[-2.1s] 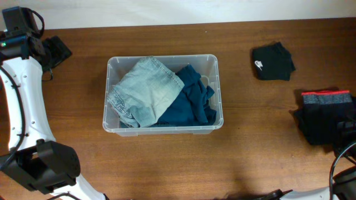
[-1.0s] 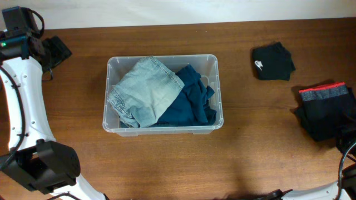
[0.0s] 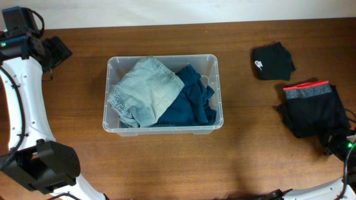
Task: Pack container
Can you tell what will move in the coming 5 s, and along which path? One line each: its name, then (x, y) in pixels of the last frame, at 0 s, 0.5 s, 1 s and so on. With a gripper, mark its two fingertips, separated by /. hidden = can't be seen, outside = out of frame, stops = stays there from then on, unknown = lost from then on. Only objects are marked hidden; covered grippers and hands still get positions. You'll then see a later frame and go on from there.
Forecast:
black shorts with red and grey waistband: (313, 108) (321, 90) (290, 70) (225, 60) (195, 68) (166, 76) (162, 80) (171, 82) (184, 82) stops
robot's right gripper: (317, 126)/(317, 126) outside (310, 55)/(310, 55) (204, 57)/(204, 57) (165, 73)/(165, 73) (163, 66)/(163, 66) (166, 70)/(166, 70) (183, 69)/(184, 70) (205, 65)/(206, 67) (204, 51)/(217, 63) (195, 41)/(224, 40)

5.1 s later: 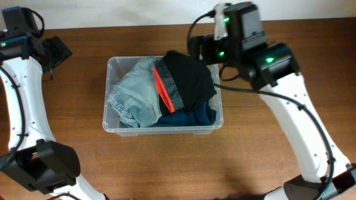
robot's right gripper: (190, 45)/(219, 42) (175, 59)/(175, 59) (176, 71)/(176, 71) (183, 74)/(183, 74) (185, 66)/(186, 66) (180, 93)/(180, 93) (170, 91)/(170, 90) (165, 81)/(165, 81) (165, 82)/(165, 82) (193, 68)/(194, 68) (199, 93)/(199, 93)

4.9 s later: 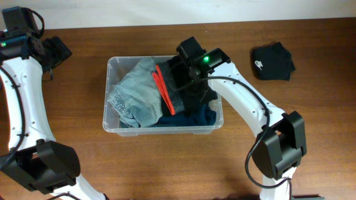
robot's right gripper: (198, 90)/(199, 90) (199, 81)/(202, 81) (256, 35)/(282, 49) (277, 44)/(288, 66) (274, 50)/(276, 75) (274, 59)/(276, 83) (273, 62)/(274, 85) (273, 63)/(275, 86) (271, 64)/(274, 86) (268, 58)/(270, 79) (268, 65)/(270, 79)

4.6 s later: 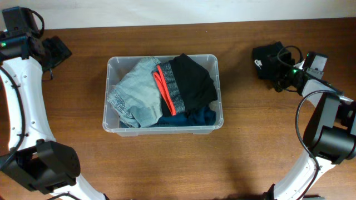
black garment with white Nike logo: (273, 61) (272, 61) (272, 60) (273, 60) (271, 57) (275, 36) (260, 29) (237, 20) (236, 2) hidden hidden
robot's right gripper: (268, 58)/(270, 78) (268, 65)/(270, 79) (269, 74)/(269, 77) (269, 76)/(269, 76) (270, 70)/(270, 70) (280, 41)/(280, 41) (262, 38)/(262, 38) (245, 21)/(245, 22) outside outside outside

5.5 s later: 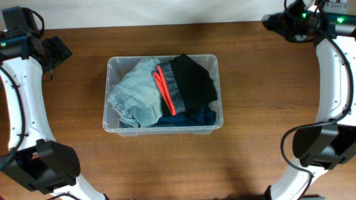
black garment with white Nike logo: (279, 23) (283, 43) (237, 52) (187, 79) (148, 95) (150, 95) (166, 87) (167, 87) (167, 88) (165, 90) (165, 91)
robot's right gripper: (281, 22)/(281, 22) (287, 42)/(287, 42) (237, 59)/(237, 59) (185, 82)/(185, 82) (152, 101)/(152, 101) (152, 99)/(152, 99) (172, 89)/(179, 83) (184, 85)/(195, 79) (182, 71)/(184, 70) (174, 85)/(175, 85) (173, 91)/(173, 90)

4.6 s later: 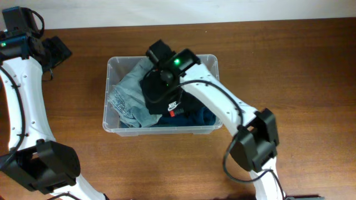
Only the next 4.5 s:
robot's right gripper: (175, 90)/(175, 90) (173, 90)/(173, 90) (181, 100)/(181, 99) (175, 100)/(175, 100) (163, 79)/(167, 78) (161, 83)/(165, 82) (162, 86)/(169, 84) (186, 71)/(220, 63) (200, 86)/(237, 82) (201, 88)/(237, 79)

